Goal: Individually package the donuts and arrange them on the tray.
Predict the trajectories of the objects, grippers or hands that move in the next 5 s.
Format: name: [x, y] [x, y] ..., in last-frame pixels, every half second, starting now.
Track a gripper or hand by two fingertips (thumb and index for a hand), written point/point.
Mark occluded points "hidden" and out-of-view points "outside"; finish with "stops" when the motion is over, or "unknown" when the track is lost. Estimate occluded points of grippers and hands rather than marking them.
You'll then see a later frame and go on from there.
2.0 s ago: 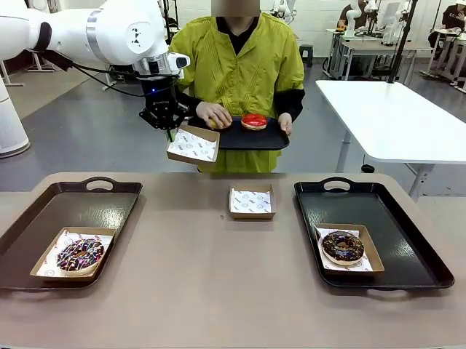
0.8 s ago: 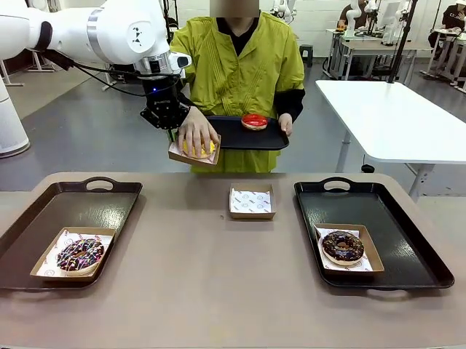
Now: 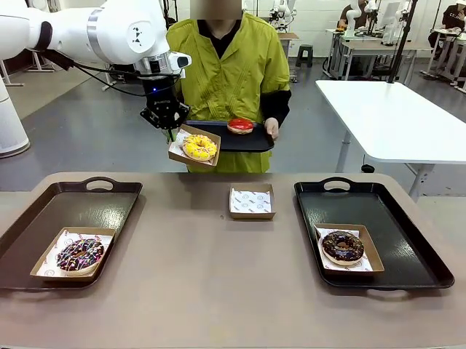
paper-lined cardboard box: [194, 146] [178, 145] [114, 160] [89, 177] [88, 180] [87, 181] [82, 183] [75, 189] [74, 193] [77, 194] [80, 197]
yellow frosted donut: [199, 148] [183, 146] [122, 162] [97, 180] [96, 182] [95, 183] [90, 186] [82, 192] [82, 195] [85, 196] [87, 198]
hand on the left: [178, 119]/[175, 127] [172, 124]/[164, 133] [168, 132]/[162, 136] [172, 132]/[166, 136] [176, 129]/[172, 134] [179, 127]/[175, 134] [181, 127]/[177, 133] [180, 126]/[176, 132] stops
robot's left gripper: [174, 139]/[173, 139] [155, 136]/[155, 136] [91, 150]/[91, 150] [66, 169]/[66, 169] [64, 173]/[63, 173] [64, 173]/[64, 173] [58, 177]/[58, 177] [47, 181]/[47, 181] [52, 189]/[52, 189] [55, 188]/[55, 189] [60, 190]/[60, 190]
robot's right gripper: outside [454, 203]/[451, 170] [375, 153]/[354, 127] [333, 176]/[304, 160] [331, 185]/[301, 172] [330, 186]/[300, 172] [322, 183]/[290, 176] [296, 183]/[266, 180] [289, 197]/[260, 195] [289, 200]/[260, 199] [289, 201]/[260, 199]

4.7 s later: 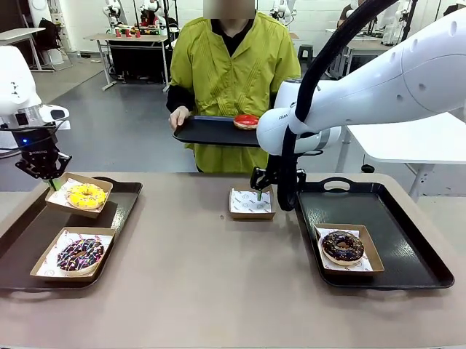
paper-lined cardboard box: [252, 201] [252, 201] [252, 201] [252, 201] [252, 201] [250, 185] [255, 152] [254, 145] stops
red frosted donut: [246, 121] [246, 121] [246, 121] [246, 121] [246, 121] [246, 121] [246, 121] [247, 122] [244, 119] [243, 119] [248, 133]
hand on the left: [179, 125]/[175, 130] [179, 125]/[174, 130] [179, 126]/[174, 130] [178, 126]/[174, 130] [178, 126]/[174, 130] [177, 125]/[173, 130] [186, 119]/[183, 125] [233, 111]/[239, 106] [254, 115]/[257, 119] [258, 115]/[254, 121] [263, 126]/[258, 134]
robot's left gripper: [58, 190]/[57, 190] [61, 190]/[61, 190] [73, 188]/[50, 190] [76, 186]/[47, 189] [77, 185]/[46, 188] [70, 167]/[42, 181] outside outside outside stops
robot's right gripper: [289, 201]/[260, 199] [289, 202]/[260, 201] [284, 205]/[264, 203] [277, 206]/[272, 206] [275, 206]/[274, 206] [273, 185]/[272, 185] [280, 150]/[280, 150] [277, 145]/[277, 145] stops

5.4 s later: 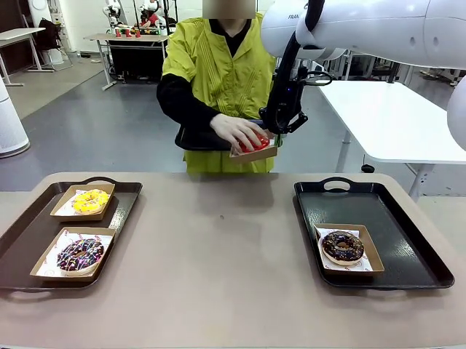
paper-lined cardboard box: [253, 146] [259, 143] [295, 132] [357, 135] [358, 159] [356, 169] [356, 171] [356, 182] [355, 193] [353, 201] [354, 203]
red frosted donut: [253, 143] [257, 142] [287, 131] [346, 133] [349, 158] [347, 167] [347, 170] [348, 182] [346, 191] [346, 200] [347, 201]
small black serving tray: [228, 135] [217, 137] [208, 139] [209, 140] [222, 138] [255, 131] [295, 118] [323, 111] [344, 113] [366, 116] [383, 123]
hand on the left: [267, 136]/[261, 145] [184, 120]/[176, 126] [163, 134]/[156, 137] [161, 135]/[154, 139] [173, 136]/[167, 143] [213, 135]/[213, 143] [266, 125]/[268, 132] [309, 121]/[312, 127] [349, 124]/[352, 131] [383, 129]/[388, 136] [396, 138]/[402, 144]
hand on the right: [277, 131]/[280, 136] [267, 130]/[271, 136] [258, 130]/[263, 138] [260, 136]/[265, 142] [270, 130]/[277, 136] [287, 118]/[297, 121] [305, 103]/[319, 105] [313, 96]/[328, 96] [332, 99]/[344, 100] [350, 103]/[360, 104] [362, 111]/[374, 109]
robot's right gripper: [278, 145]/[277, 145] [279, 144]/[278, 144] [321, 123]/[320, 123] [382, 130]/[381, 130] [381, 158]/[381, 158] [380, 168]/[379, 168] [379, 170]/[379, 170] [380, 184]/[379, 184] [376, 200]/[375, 200] [391, 199]/[361, 194] [390, 195]/[365, 191]

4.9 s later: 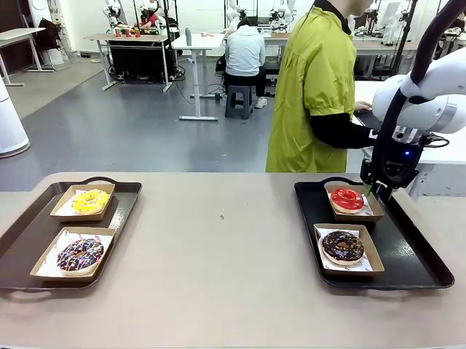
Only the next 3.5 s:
small black serving tray: [381, 121] [392, 132] [396, 134] stops
hand on the left: [394, 136]/[400, 142] [405, 145]/[410, 151] [408, 148]/[414, 155] stops
hand on the right: [360, 109]/[373, 108] [373, 119]/[380, 113] [367, 118]/[379, 113] [366, 117]/[379, 112] [367, 117]/[379, 112] [367, 117]/[379, 113] stops
robot's right gripper: [390, 197]/[364, 193] [404, 190]/[375, 185] [436, 191]/[411, 179] outside outside stops

